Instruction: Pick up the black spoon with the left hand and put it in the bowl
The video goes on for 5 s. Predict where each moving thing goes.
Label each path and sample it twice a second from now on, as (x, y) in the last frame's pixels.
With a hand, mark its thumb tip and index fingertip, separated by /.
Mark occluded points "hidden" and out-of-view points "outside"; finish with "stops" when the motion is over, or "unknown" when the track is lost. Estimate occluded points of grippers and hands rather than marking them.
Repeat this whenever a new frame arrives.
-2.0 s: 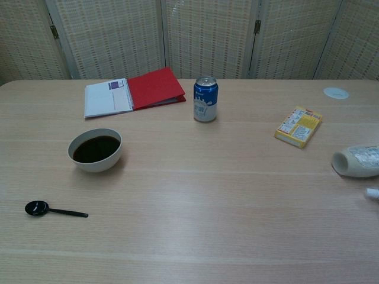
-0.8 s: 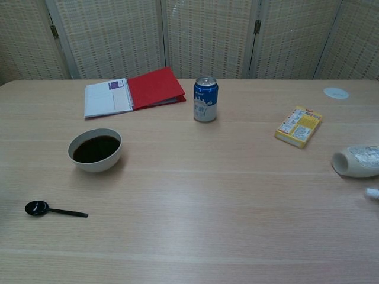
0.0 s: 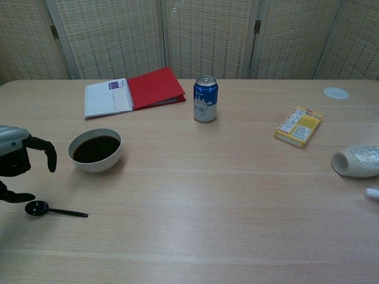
black spoon: (51, 210) (51, 210) (51, 210) (51, 210) (51, 210) (51, 210) (52, 211) (53, 210) (50, 207) (43, 192) (70, 154)
left robot hand: (34, 197)/(52, 172) (52, 209)/(65, 192) (59, 214)/(67, 200) (64, 214)/(71, 202) (65, 218)/(71, 206) (70, 220)/(74, 211) (72, 219)/(74, 215) (73, 220)/(75, 216) (70, 214)/(72, 210) (63, 192)/(65, 189) (84, 144)/(86, 140)

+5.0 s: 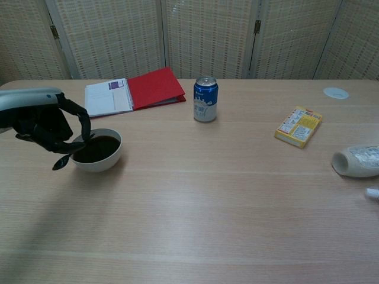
black spoon: (70, 154) (115, 128) (109, 136) (97, 146) (114, 143) (96, 141) (101, 147) (103, 140) (93, 145) (102, 145) (92, 137)
left robot hand: (84, 144)/(86, 140) (127, 118)/(129, 114) (122, 128)/(123, 124) (108, 140)/(110, 136) (126, 137)/(127, 134) (108, 134)/(108, 131) (113, 140)/(114, 137) (116, 133)/(116, 129) (105, 140)/(106, 136) (114, 139)/(115, 135) (104, 131)/(105, 127)

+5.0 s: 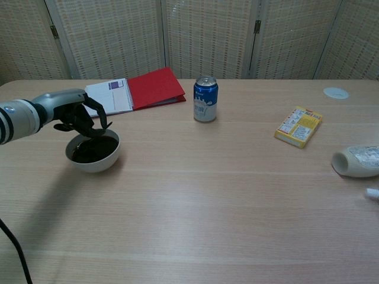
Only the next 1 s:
black spoon: (92, 137) (101, 146) (99, 147)
left robot hand: (104, 131)/(105, 127) (101, 132)/(110, 116) (54, 105)/(61, 68)

